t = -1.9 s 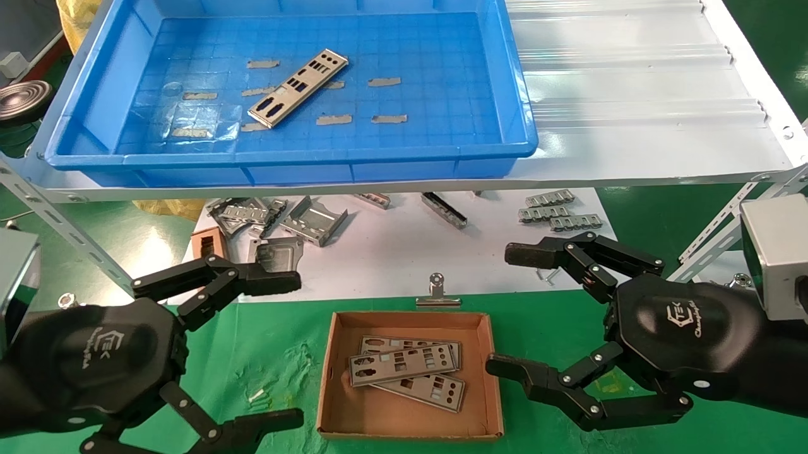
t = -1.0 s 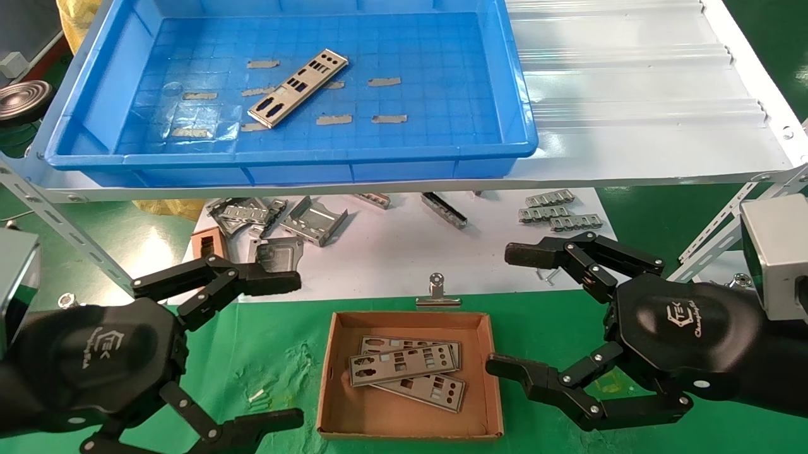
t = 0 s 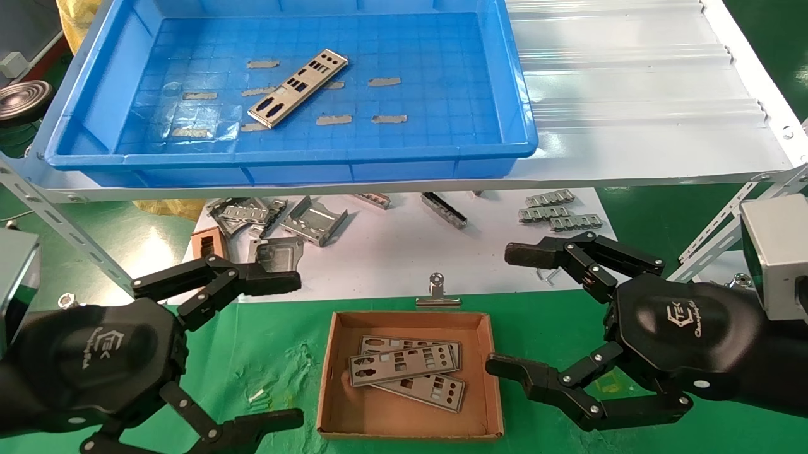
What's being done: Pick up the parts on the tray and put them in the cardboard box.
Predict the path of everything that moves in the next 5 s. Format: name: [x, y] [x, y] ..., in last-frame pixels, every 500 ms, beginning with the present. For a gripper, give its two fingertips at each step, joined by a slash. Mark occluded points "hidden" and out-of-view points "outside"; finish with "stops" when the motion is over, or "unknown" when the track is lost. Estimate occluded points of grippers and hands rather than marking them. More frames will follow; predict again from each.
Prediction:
robot's left gripper: [284, 406]/[284, 296] [284, 406]/[284, 296] [284, 406]/[284, 296] [284, 406]/[284, 296] [284, 406]/[284, 296] [284, 406]/[284, 296] [286, 378]/[282, 274] [306, 171]/[282, 112] [323, 90]/[287, 54] [331, 100]/[296, 63] [337, 98]/[301, 65]
robot's right gripper: [535, 357]/[543, 268] [535, 357]/[543, 268] [535, 357]/[543, 268] [535, 357]/[543, 268] [534, 356]/[543, 269] [529, 347]/[536, 273] [520, 325]/[525, 287] [519, 310]/[520, 300] [519, 307]/[519, 303] [519, 307]/[519, 302] [519, 316]/[522, 294]

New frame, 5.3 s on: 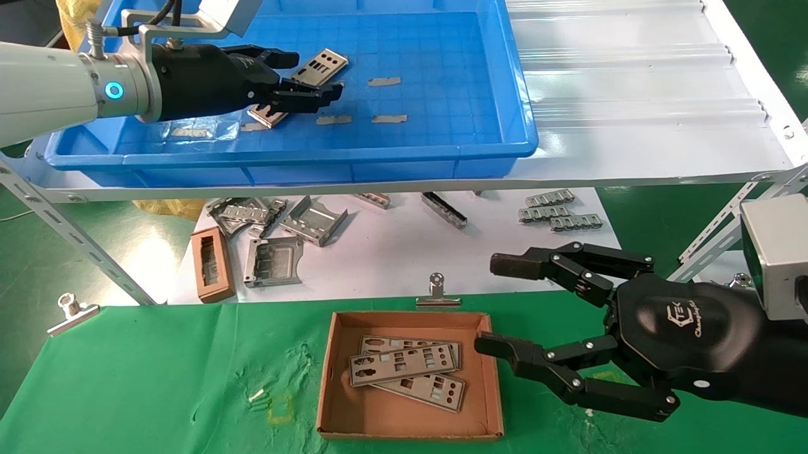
robot's left gripper: [337, 97]/[303, 68] [330, 85]/[306, 65] [315, 65]/[306, 58] [318, 62]/[314, 58] [322, 77]/[308, 64] [329, 89]/[304, 68] [327, 89]/[309, 73] [320, 70]/[313, 65] [315, 59]/[313, 58] [318, 69]/[312, 64] [322, 81]/[302, 64]
robot's right gripper: [521, 329]/[526, 285] [530, 349]/[538, 272] [535, 356]/[543, 268] stops

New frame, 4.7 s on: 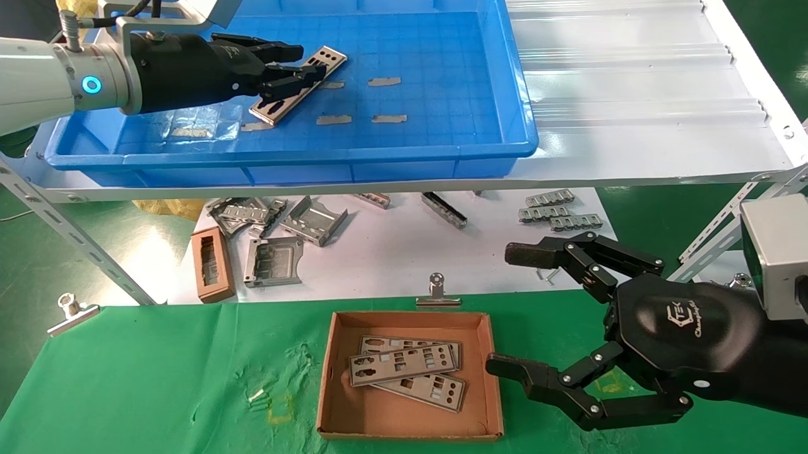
metal I/O shield plate: [298, 84] [298, 84] [298, 84] [295, 81] [293, 72] [284, 30] [331, 93] [364, 207] [398, 321] [409, 363] [407, 363]
robot's left gripper: [319, 73]/[309, 63] [324, 86]/[298, 64] [324, 87]/[292, 62] [321, 83]/[299, 66] [316, 63]/[300, 51] [312, 29]/[296, 16] [349, 85]/[340, 64] [365, 233]/[364, 203] [412, 351]/[413, 326] [424, 376]/[424, 353] [417, 376]/[418, 344]

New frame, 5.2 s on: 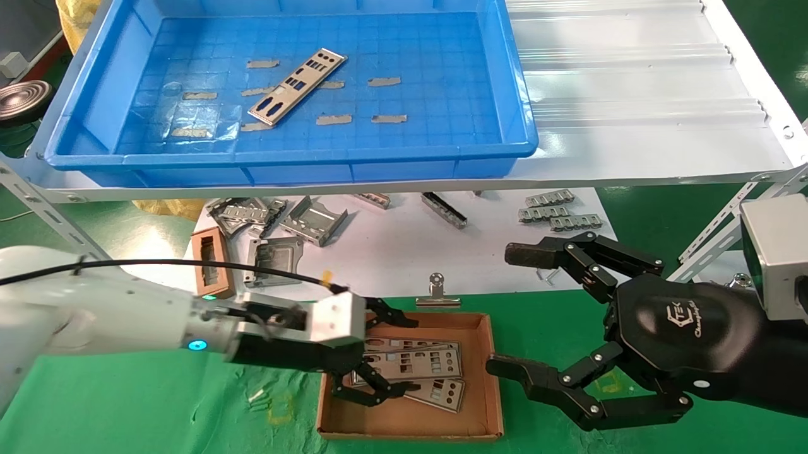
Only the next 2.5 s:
robot's left gripper: [417, 386]/[416, 344] [413, 397]/[406, 336] [397, 382]/[389, 315] [367, 363]/[358, 293] [331, 361]/[323, 281] [294, 389]/[291, 288]

